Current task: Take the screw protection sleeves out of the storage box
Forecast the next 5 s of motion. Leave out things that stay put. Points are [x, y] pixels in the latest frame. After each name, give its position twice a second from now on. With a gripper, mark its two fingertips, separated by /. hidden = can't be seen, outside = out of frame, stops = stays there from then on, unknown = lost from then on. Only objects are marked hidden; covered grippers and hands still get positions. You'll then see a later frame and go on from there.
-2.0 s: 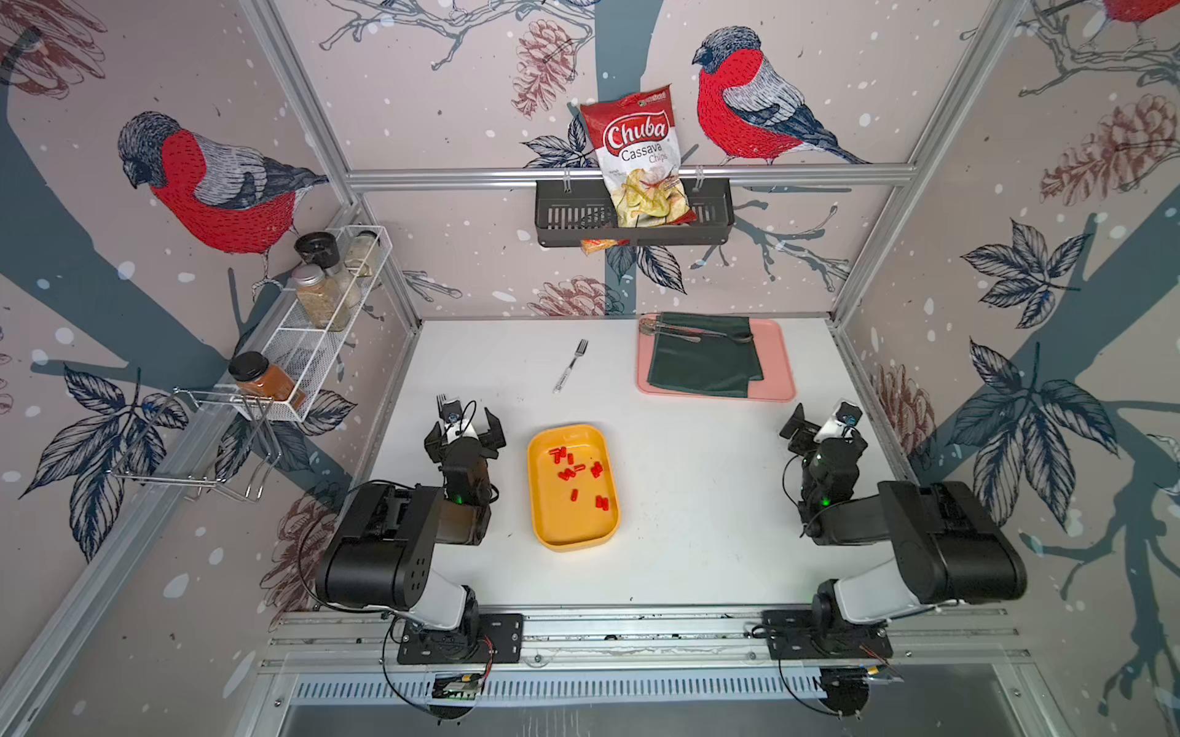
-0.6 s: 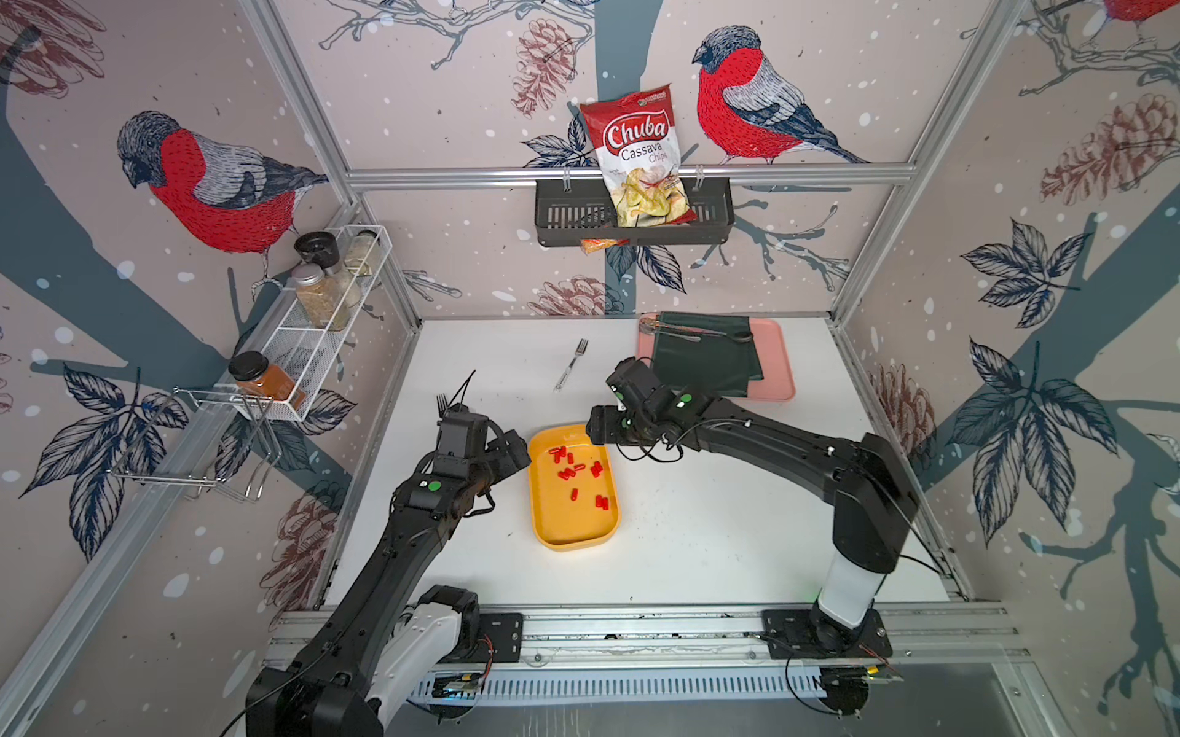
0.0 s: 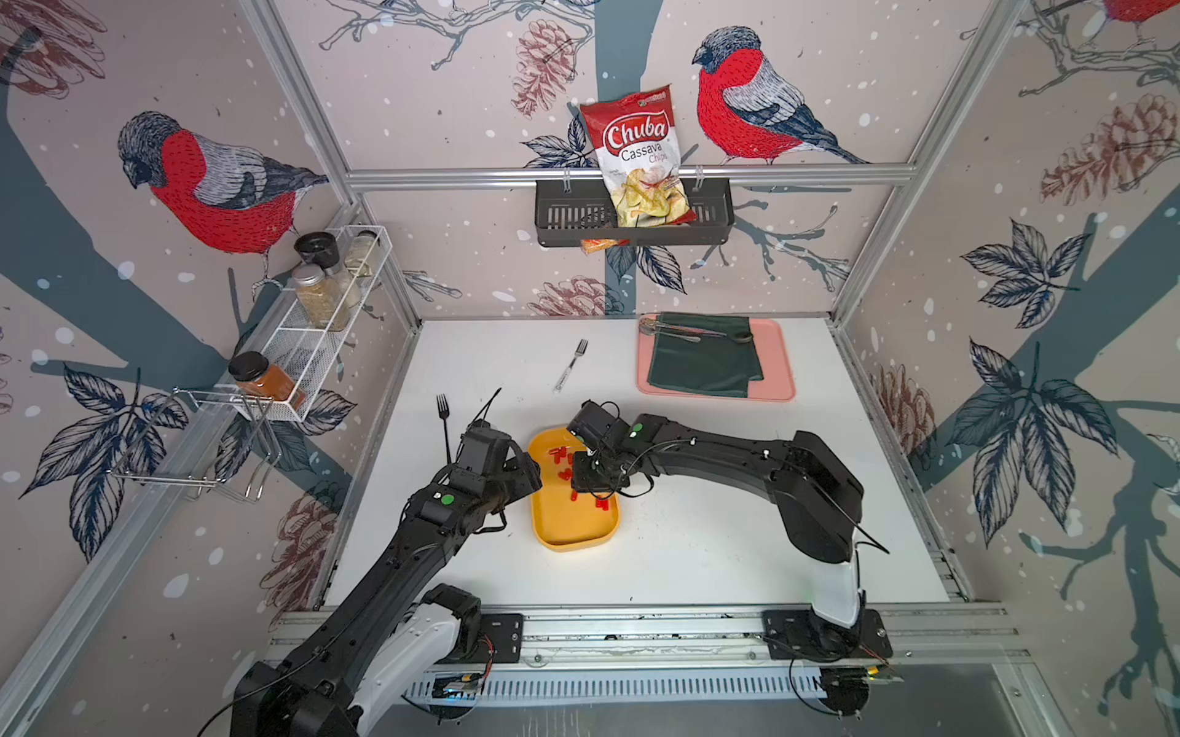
yellow storage box: [572, 486] [572, 486] [572, 486] [576, 486] [583, 485] [613, 479] [625, 480] stops
red screw sleeve: [573, 494] hidden hidden hidden hidden hidden hidden [714, 446] stops
red screw sleeve: [566, 474] [566, 474] [566, 474] hidden [576, 472] [609, 466] [620, 467] [621, 469] [621, 470] [621, 470] hidden
red screw sleeve: hidden hidden hidden hidden [604, 470] [637, 468] [648, 469] stops
red screw sleeve: hidden hidden hidden hidden [606, 468] [640, 468] [650, 469] stops
red screw sleeve: [601, 503] [601, 503] [602, 503] [605, 503] [610, 501] [636, 501] [650, 503] stops
robot's left gripper: [509, 481]/[537, 467] [512, 480]/[540, 467] [513, 480]/[540, 468] [513, 486]/[541, 474] [539, 486]/[565, 478] [578, 468]/[604, 466] [588, 484]/[614, 477] [583, 479]/[613, 470] [607, 448]/[639, 442] [610, 460]/[625, 456] [607, 472]/[620, 468]
robot's right gripper: [571, 485]/[589, 485] [575, 499]/[591, 499] [570, 493]/[584, 493] [578, 489]/[580, 489] [676, 445]/[678, 445] [728, 457]/[731, 457] [718, 444]/[722, 444] [709, 438]/[726, 439] [713, 429]/[739, 433] [720, 438]/[746, 442] [719, 442]/[744, 447]

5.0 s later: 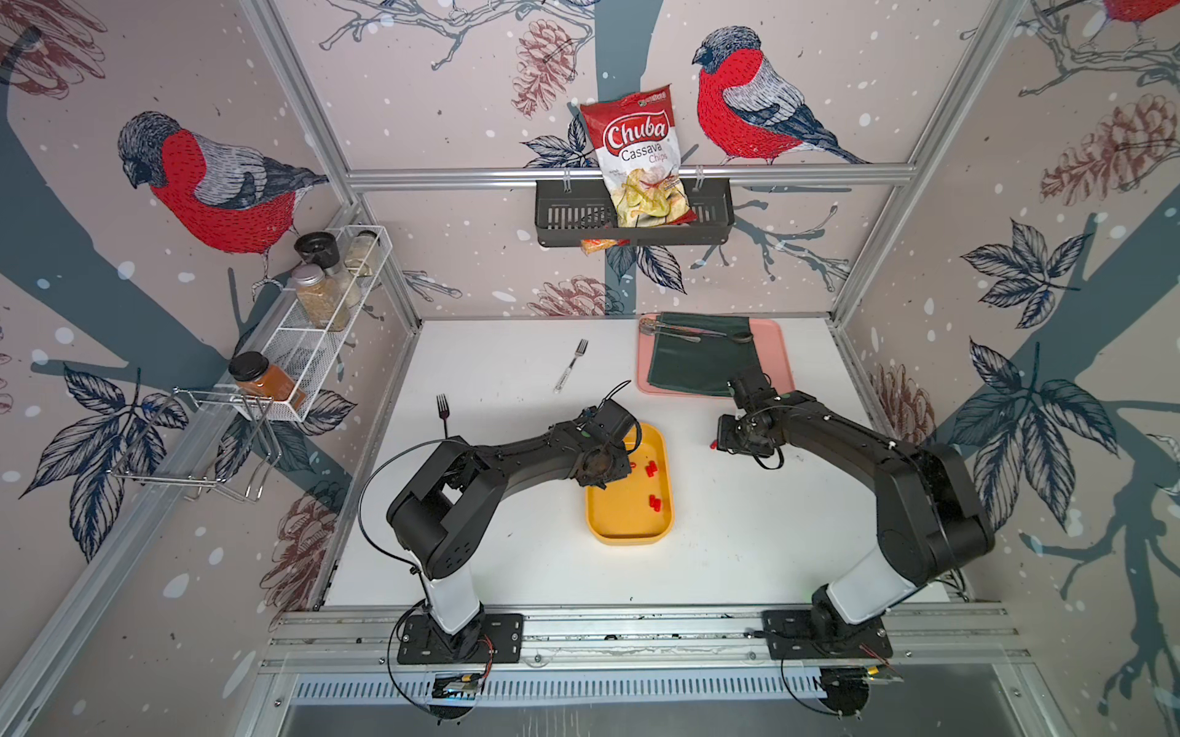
red screw sleeve: hidden hidden hidden [546, 474] [550, 485] [551, 488] hidden hidden [553, 497] hidden hidden
robot's left gripper: [607, 472]/[620, 468] [617, 468]/[618, 467] [621, 455]/[622, 455] [550, 433]/[551, 433] [545, 434]/[546, 434] [537, 466]/[555, 468] [546, 481]/[558, 482] [554, 479]/[555, 479] [539, 481]/[558, 483] [545, 498]/[566, 502] [552, 492]/[558, 493]
robot's right gripper: [719, 442]/[744, 447] [718, 444]/[742, 448] [716, 445]/[739, 449] [715, 447]/[738, 451] [713, 451]/[737, 454] [709, 454]/[732, 457] [706, 453]/[730, 456] stops

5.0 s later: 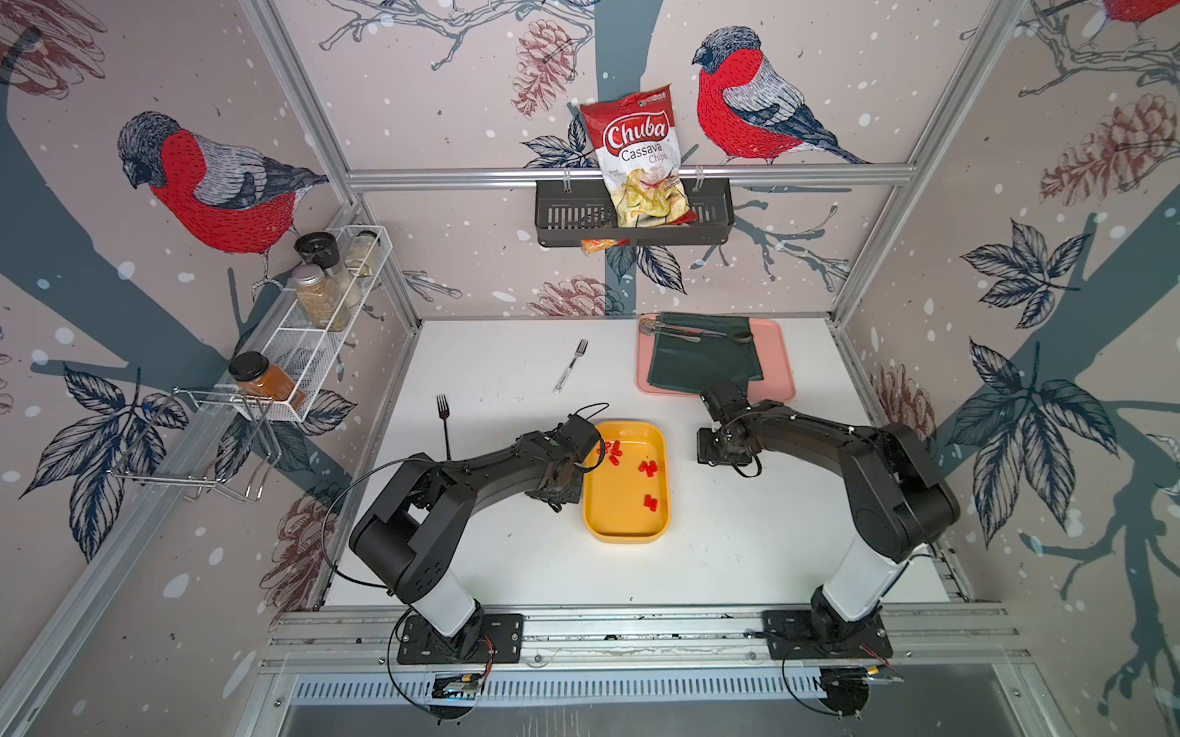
robot's left gripper: [552, 492]/[558, 493] [547, 491]/[548, 491] [541, 457]/[542, 457] [536, 439]/[554, 438] [602, 449]/[619, 444] [613, 457]/[624, 453] [612, 461]/[621, 459] [617, 457]/[619, 457] [613, 444]/[614, 444] [553, 462]/[553, 462] [549, 461]/[554, 461]

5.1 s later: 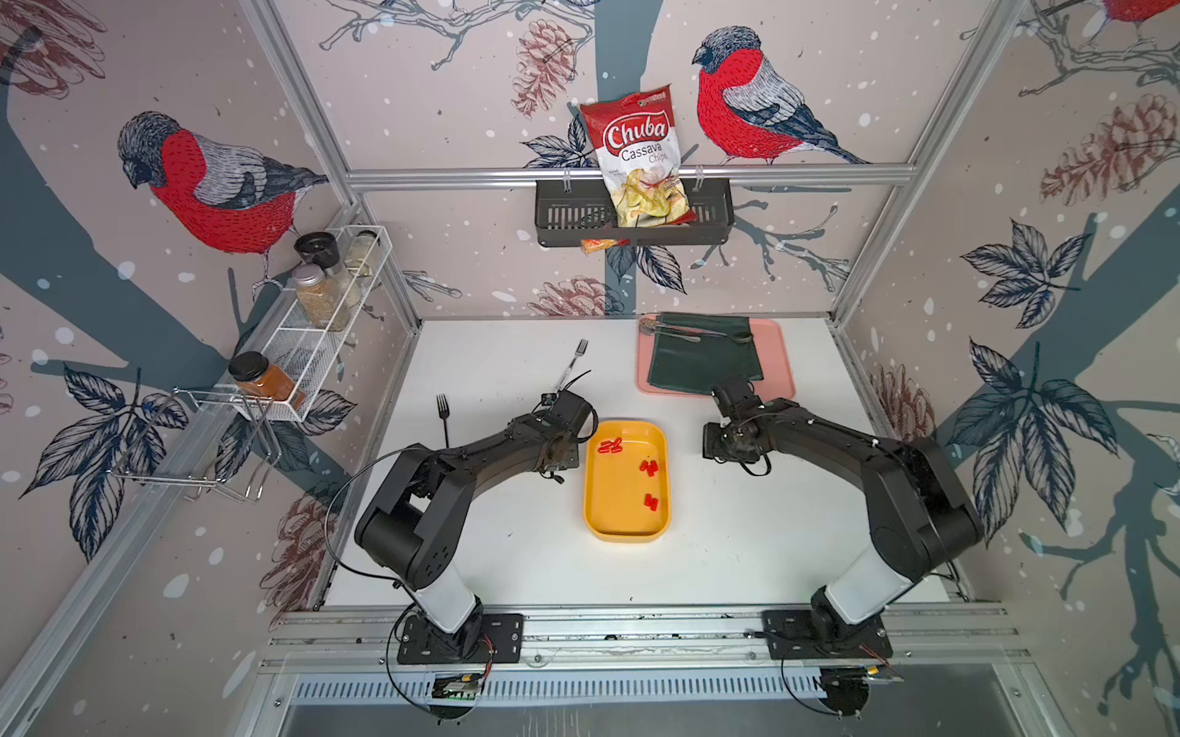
red screw sleeve: [643, 466] [643, 466] [643, 466] hidden hidden hidden hidden hidden hidden [721, 466] [721, 466]
robot's left gripper: [549, 456]/[556, 456] [560, 439]/[574, 437] [568, 459]/[581, 456] [568, 463]/[580, 461] [570, 463]/[583, 462] [570, 465]/[582, 464] [570, 467]/[581, 466] [571, 466]/[582, 465] [571, 467]/[583, 465] [576, 462]/[588, 461] [584, 460]/[596, 459]
robot's right gripper: [705, 450]/[729, 453] [661, 431]/[687, 432] [634, 457]/[657, 459] [629, 462]/[648, 464] [633, 462]/[649, 463] [633, 465]/[643, 466] [635, 457]/[638, 458] [722, 449]/[724, 449] [716, 464]/[720, 464] [709, 456]/[727, 459] [666, 435]/[688, 431]

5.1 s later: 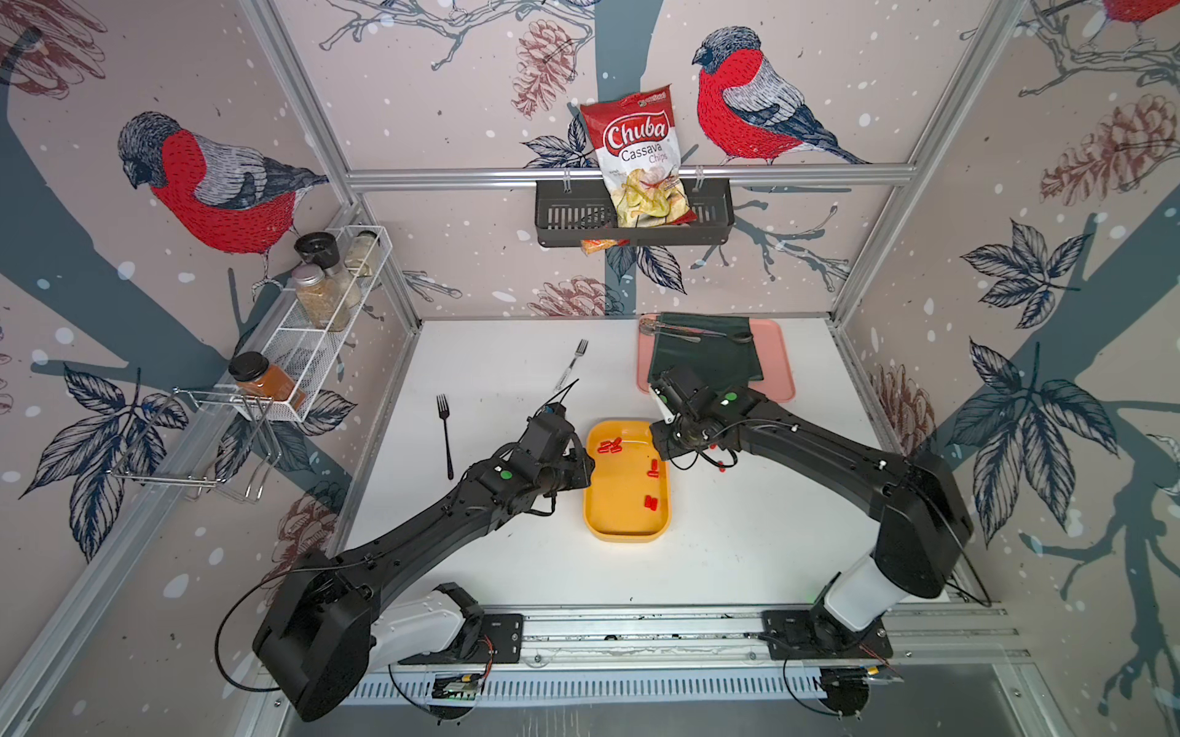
red screw sleeve: [653, 472] hidden hidden hidden hidden hidden hidden [745, 439] [739, 445] [737, 439] [736, 433]
robot's left gripper: [582, 465]/[594, 463] [572, 474]/[583, 472] [563, 472]/[573, 470] [560, 472]/[571, 470] stops
robot's right gripper: [655, 444]/[676, 437] [635, 471]/[649, 456] [640, 478]/[651, 465] [645, 478]/[656, 466] [647, 478]/[655, 469] [654, 476]/[656, 474] [650, 441]/[652, 440] [739, 432]/[742, 433] [735, 451]/[737, 451] [736, 436]/[738, 437] [732, 426]/[734, 427]

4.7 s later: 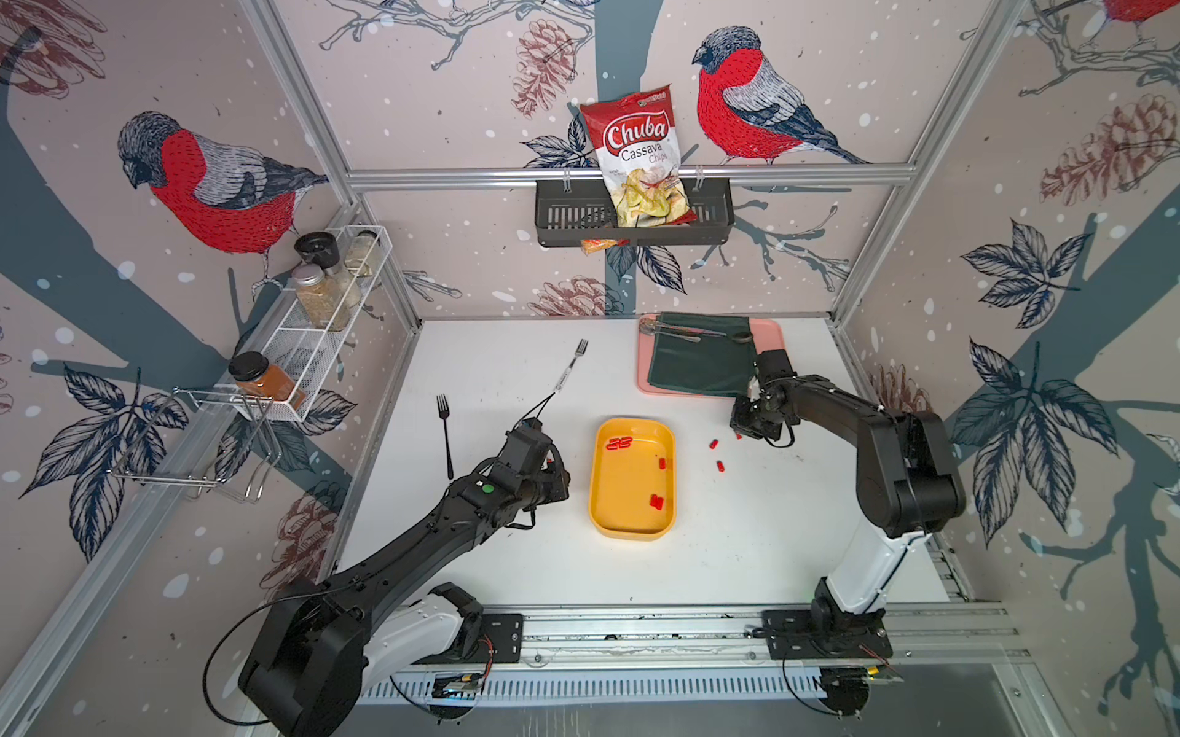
red screw sleeve: [714, 444] [714, 444] [714, 444] [714, 444] [718, 446] [725, 449] [737, 463] stops
robot's left gripper: [558, 479]/[568, 477] [556, 480]/[567, 478] [556, 480]/[567, 478] [555, 481]/[566, 478] [555, 480]/[566, 478] [554, 481]/[565, 478] [555, 481]/[566, 479] [555, 480]/[566, 478] [578, 463]/[590, 461] [654, 459]/[661, 459] [655, 470]/[665, 469]
robot's right gripper: [735, 429]/[737, 430] [732, 424]/[737, 427] [721, 412]/[736, 418] [705, 439]/[722, 443] [707, 441]/[719, 444] [717, 439]/[719, 440] [738, 463]/[740, 463] [733, 456]/[739, 456] [722, 420]/[745, 423] [717, 432]/[739, 438] [686, 443]/[705, 448]

